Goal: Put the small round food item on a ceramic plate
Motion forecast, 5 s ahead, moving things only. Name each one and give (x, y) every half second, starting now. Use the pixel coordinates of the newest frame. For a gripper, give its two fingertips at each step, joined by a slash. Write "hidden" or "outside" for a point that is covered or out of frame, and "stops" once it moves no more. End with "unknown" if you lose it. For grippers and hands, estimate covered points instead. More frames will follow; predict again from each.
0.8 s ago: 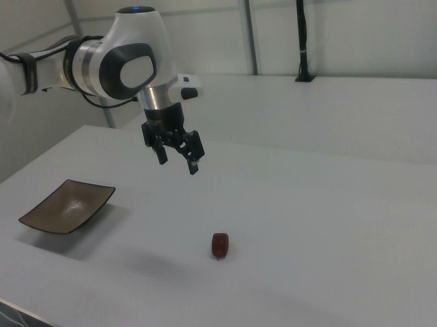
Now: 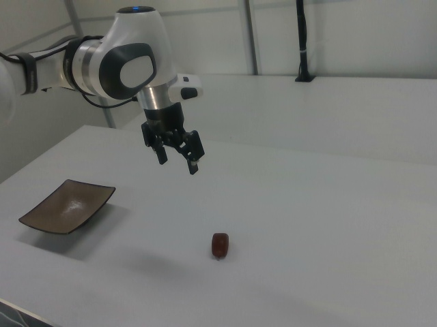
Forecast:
small reddish-brown sausage: (220, 245) (220, 245) (220, 245) (220, 245) (220, 245) (220, 245) (220, 245) (213, 238) (205, 229) (174, 223) (129, 217)
gripper: (193, 172)/(165, 163) (195, 171)/(165, 164) (208, 170)/(173, 169) (226, 183)/(191, 184) (237, 216)/(203, 217) (241, 235)/(209, 236) (238, 243)/(207, 244) (227, 248)/(217, 248) (222, 240)/(213, 240) (182, 213)/(173, 211) (123, 186)/(116, 184)

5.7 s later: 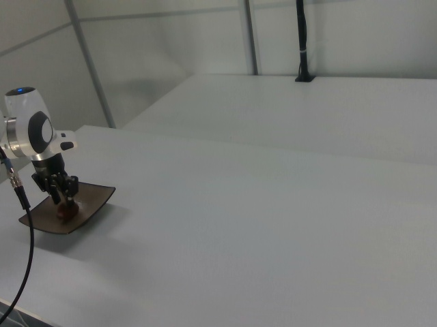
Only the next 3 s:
gripper: (72, 204)/(59, 201) (76, 199)/(52, 194) (105, 179)/(82, 177) (154, 181)/(130, 177) (181, 174)/(154, 165) (181, 176)/(154, 167) (175, 174)/(149, 164)

